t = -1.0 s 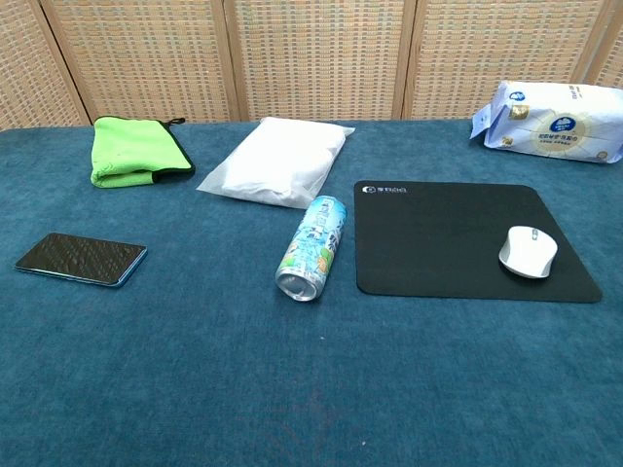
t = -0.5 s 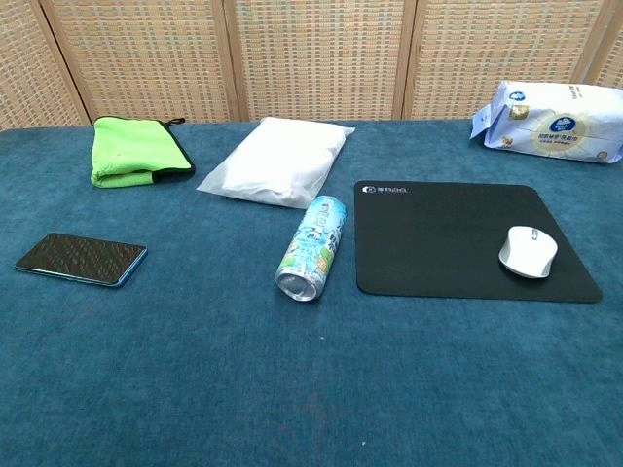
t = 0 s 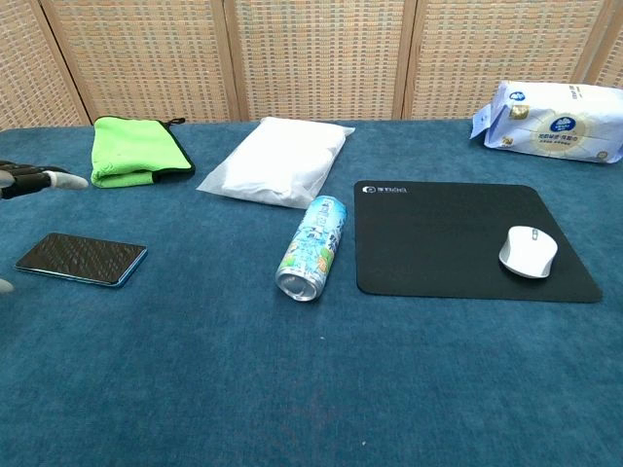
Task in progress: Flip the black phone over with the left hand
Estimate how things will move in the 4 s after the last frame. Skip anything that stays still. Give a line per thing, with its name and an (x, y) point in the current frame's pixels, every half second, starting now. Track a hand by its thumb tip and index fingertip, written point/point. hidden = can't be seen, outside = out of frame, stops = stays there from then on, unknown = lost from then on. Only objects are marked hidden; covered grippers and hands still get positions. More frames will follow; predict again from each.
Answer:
black phone with teal back: (82, 259) (82, 259) (82, 259) (80, 262) (92, 256) (135, 245) (154, 235) (125, 248) (92, 275)
left robot hand: (12, 288)/(86, 184) (64, 285)/(127, 205) (91, 292)/(144, 231) (101, 295)/(142, 248) (110, 284)/(149, 233) (139, 262)/(179, 204) (144, 234)/(178, 178) (95, 219)/(122, 150) (45, 222)/(69, 129)

